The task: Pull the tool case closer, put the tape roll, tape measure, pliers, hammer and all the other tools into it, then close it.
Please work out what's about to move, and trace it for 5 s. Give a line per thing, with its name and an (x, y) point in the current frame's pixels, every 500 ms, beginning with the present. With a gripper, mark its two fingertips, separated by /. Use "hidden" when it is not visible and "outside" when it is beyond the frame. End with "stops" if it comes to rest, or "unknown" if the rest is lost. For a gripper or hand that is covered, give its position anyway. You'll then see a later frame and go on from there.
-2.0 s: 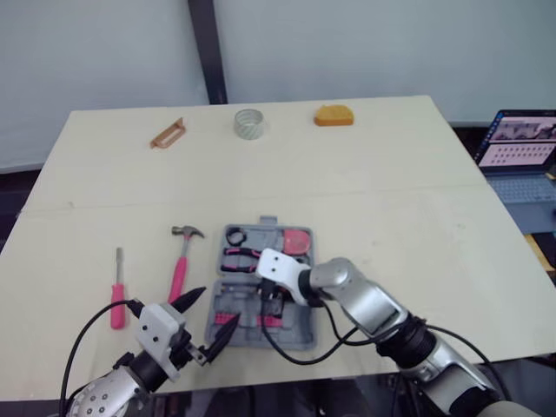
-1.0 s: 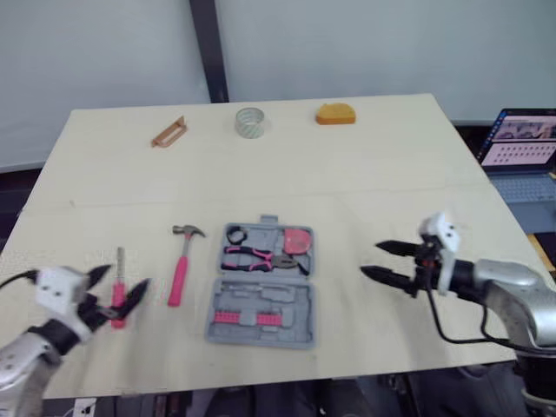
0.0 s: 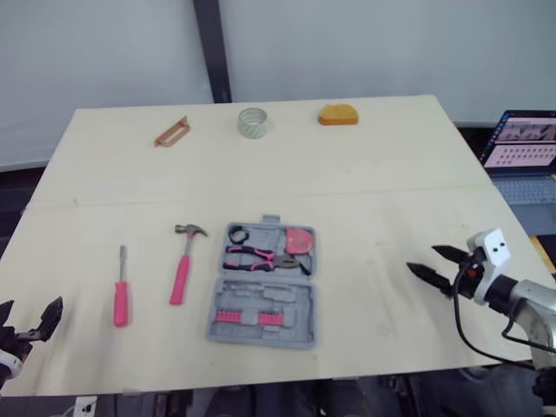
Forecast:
pink-handled claw hammer: (184, 263) (184, 263) (184, 263) (184, 263) (184, 263) (186, 263) (188, 262) (189, 262) (186, 260) (184, 260) (176, 251)
left gripper: (14, 300)/(61, 296) (88, 280)/(130, 283) (153, 252)/(191, 255) (169, 246)/(204, 246) (168, 244)/(198, 244) (171, 241)/(199, 242) (176, 239)/(203, 238) (178, 239)/(204, 238) (182, 238)/(196, 238) (184, 237)/(191, 238) (186, 227)/(193, 230)
right gripper: (431, 247)/(406, 263) (366, 231)/(348, 257) (321, 227)/(307, 260) (307, 222)/(294, 257) (306, 217)/(292, 253) (305, 215)/(292, 252) (304, 213)/(291, 251) (312, 218)/(298, 252) (316, 220)/(301, 253) (313, 220)/(299, 255) (318, 228)/(308, 267)

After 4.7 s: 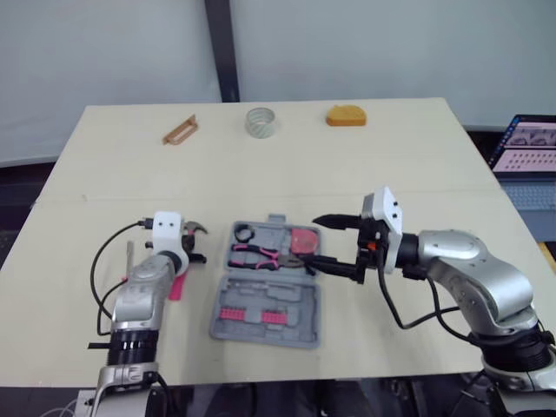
pink-handled claw hammer: (184, 260) (171, 245) (201, 275) (221, 289) (240, 295) (257, 301) (261, 302) (264, 303) (267, 303) stops
left gripper: (184, 237)/(191, 238) (188, 220)/(194, 224) (230, 264)/(233, 272) (256, 284)/(257, 293) (273, 293)/(274, 301) (287, 299)/(287, 307) (290, 300)/(291, 307) (294, 300)/(294, 308) (297, 300)/(297, 310) (299, 298)/(298, 312) (301, 297)/(300, 315)
right gripper: (312, 221)/(298, 257) (321, 232)/(314, 274) (322, 253)/(316, 298) (324, 259)/(316, 304) (325, 260)/(316, 304) (327, 262)/(318, 305) (331, 267)/(323, 309) (336, 272)/(327, 314) (339, 275)/(330, 316) stops

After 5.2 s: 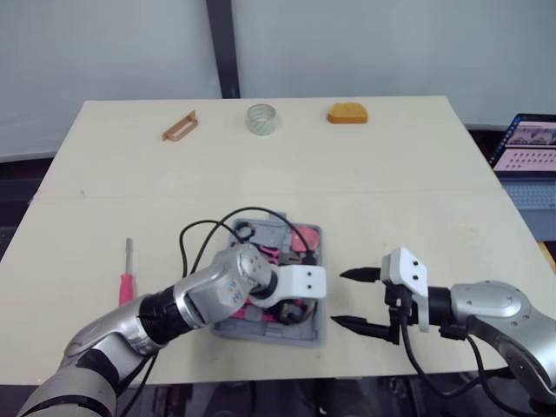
left gripper: (301, 296)/(301, 316) (294, 301)/(294, 305) (277, 295)/(277, 297) (278, 302)/(278, 305) (274, 299)/(274, 301) (270, 295)/(270, 298) (271, 295)/(271, 298) (271, 298)/(271, 301) (231, 288)/(238, 295) (180, 274)/(197, 287) (129, 261)/(156, 279)
right gripper: (339, 275)/(330, 317) (338, 275)/(329, 317) (348, 262)/(339, 301) (351, 262)/(341, 301) (351, 260)/(341, 300) (350, 259)/(341, 299) (351, 261)/(343, 300) (352, 261)/(344, 300) (366, 257)/(355, 292) (383, 253)/(369, 282) (400, 249)/(382, 273)

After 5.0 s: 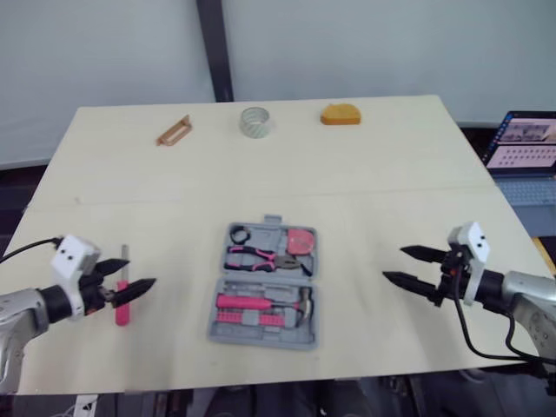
pink-handled screwdriver: (123, 288) (126, 287) (124, 288) (124, 286) (125, 285) (127, 284) (150, 278) (194, 274) (220, 301) (238, 320) (248, 323)
left gripper: (129, 261)/(156, 279) (46, 288)/(86, 293) (50, 289)/(91, 294) (84, 288)/(126, 288) (107, 287)/(148, 284) (116, 287)/(145, 285) (143, 282)/(154, 284) (184, 275)/(192, 285) (207, 296)/(210, 312) (224, 311)/(224, 327) (234, 314)/(234, 330)
right gripper: (400, 249)/(382, 273) (427, 248)/(403, 266) (419, 242)/(396, 262) (354, 233)/(346, 266) (311, 230)/(314, 274) (308, 232)/(313, 277) (311, 234)/(315, 279) (320, 241)/(323, 284) (330, 248)/(330, 290) (330, 254)/(330, 297) (332, 261)/(332, 305)

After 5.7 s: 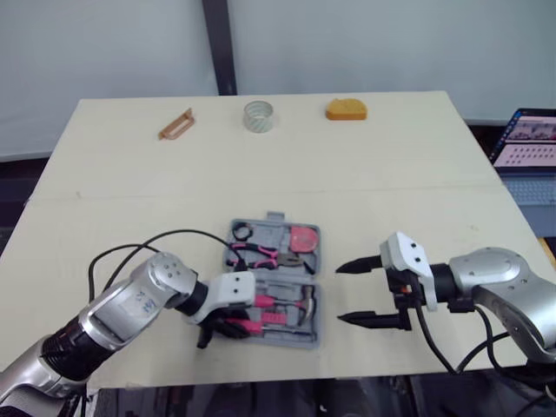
left gripper: (248, 318)/(248, 334) (252, 319)/(252, 335) (254, 319)/(254, 335) (256, 319)/(256, 335) (258, 315)/(257, 338) (261, 307)/(259, 338) (263, 309)/(263, 328) (259, 321)/(259, 325) (255, 326)/(255, 330) (258, 328)/(258, 331) (259, 322)/(259, 326)

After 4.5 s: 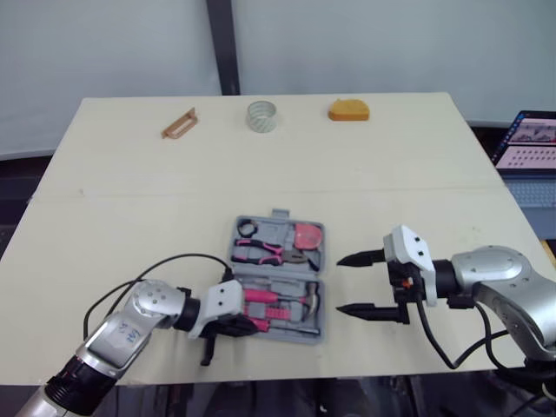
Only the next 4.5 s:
left gripper: (258, 328)/(258, 331) (259, 322)/(259, 326) (258, 320)/(258, 323) (260, 321)/(260, 324) (260, 321)/(260, 325) (208, 293)/(220, 302) (157, 265)/(180, 279) (130, 247)/(159, 265) (139, 246)/(168, 265) (142, 246)/(171, 265)
right gripper: (335, 263)/(335, 308) (335, 263)/(335, 308) (336, 263)/(336, 308) (336, 262)/(336, 306) (337, 261)/(336, 305) (363, 250)/(353, 284) (389, 239)/(369, 262) (403, 232)/(378, 250) stops

